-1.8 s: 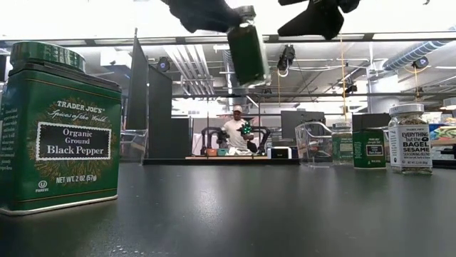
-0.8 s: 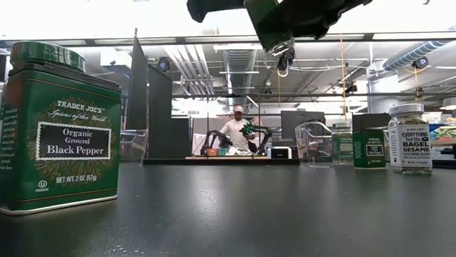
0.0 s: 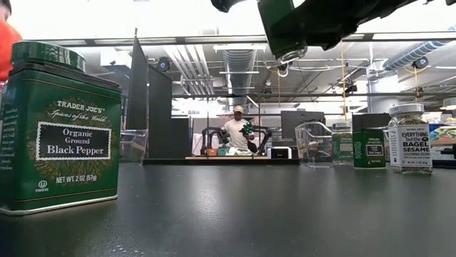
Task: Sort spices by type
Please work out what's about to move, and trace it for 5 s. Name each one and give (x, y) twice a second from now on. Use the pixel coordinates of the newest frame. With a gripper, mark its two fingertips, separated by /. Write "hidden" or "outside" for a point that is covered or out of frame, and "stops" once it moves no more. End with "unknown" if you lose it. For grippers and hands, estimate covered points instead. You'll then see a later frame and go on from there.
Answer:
green-labeled glass spice jar: (281, 18) (282, 21) (275, 34) (270, 42) (283, 18) (307, 54) (309, 80) (308, 90) (311, 100) (313, 109) (315, 117)
left gripper: outside outside (268, 1)/(262, 7) (274, 6)/(266, 16) outside (311, 29)/(305, 33) (311, 59)/(305, 62) (311, 69)/(306, 72) (314, 79)/(308, 82) (316, 87)/(310, 90) (318, 95)/(312, 98)
right gripper: (271, 29)/(281, 43) (272, 31)/(282, 44) (269, 28)/(281, 48) (288, 17)/(291, 46) (321, 1)/(315, 32) outside outside outside outside outside outside

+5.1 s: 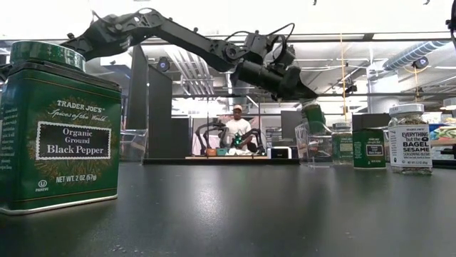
green-labeled glass spice jar: (315, 119) (314, 123) (314, 123) (314, 124) (314, 127) (312, 131) (314, 138) (322, 149) (329, 156) stops
left gripper: (318, 96)/(312, 99) (318, 101)/(312, 104) (318, 101)/(312, 103) (318, 100)/(312, 104) (317, 103)/(312, 107) (316, 107)/(310, 111) (316, 111)/(309, 114) (317, 98)/(309, 105) (317, 81)/(311, 91) (300, 8)/(291, 7) outside

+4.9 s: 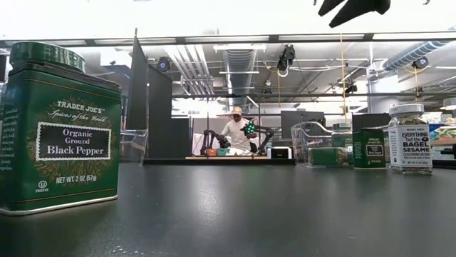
right gripper: (318, 14)/(330, 26) (307, 69)/(316, 71) (311, 92)/(320, 94) (316, 115)/(324, 116) (323, 133)/(331, 133) (334, 143)/(342, 143) (339, 148)/(345, 147) (335, 148)/(341, 147) (328, 145)/(334, 145) (321, 143)/(328, 143) (318, 148)/(323, 148)

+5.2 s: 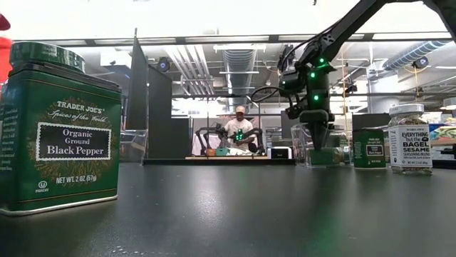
green-labeled glass spice jar: (326, 156) (326, 156) (326, 156) (326, 156) (326, 156) (326, 156) (326, 156) (322, 156) (318, 156) stops
left gripper: outside outside outside outside outside outside outside outside (219, 50)/(217, 52) (254, 88)/(251, 90) (279, 118)/(276, 119)
right gripper: (316, 151)/(321, 150) (314, 151)/(318, 150) (315, 150)/(319, 150) (316, 149)/(319, 148) (320, 140)/(323, 140) (339, 137)/(342, 136) (350, 150)/(354, 149) (343, 152)/(347, 151) (337, 148)/(341, 147) stops

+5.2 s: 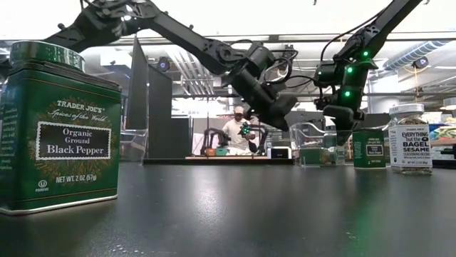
green-labeled glass spice jar: (317, 156) (317, 156) (317, 156) (316, 155) (315, 154) (314, 152) (314, 149) (309, 147) (304, 146) stops
left gripper: (289, 129)/(286, 131) (292, 138)/(290, 139) (295, 139)/(293, 141) (298, 139)/(296, 141) (298, 139)/(296, 141) (298, 139)/(296, 141) (298, 139)/(296, 141) (300, 138)/(298, 140) (301, 135)/(298, 137) (286, 107)/(283, 109) (257, 43)/(254, 46)
right gripper: (338, 146)/(342, 145) (342, 148)/(345, 147) (336, 151)/(339, 150) (330, 152)/(334, 151) (329, 150)/(332, 149) (328, 146)/(331, 145) (325, 139)/(329, 139) (318, 134)/(321, 134) (311, 121)/(315, 122) (315, 111)/(318, 112) (312, 114)/(315, 116)

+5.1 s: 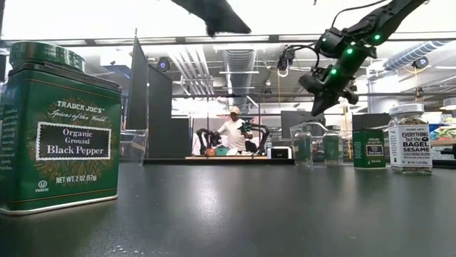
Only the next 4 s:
right gripper: (311, 115)/(314, 116) (309, 117)/(312, 118) (306, 119)/(309, 120) (306, 121)/(309, 121) (309, 122)/(313, 122) (313, 123)/(317, 123) (317, 124)/(322, 124) (322, 124)/(326, 124) (327, 123)/(330, 124)

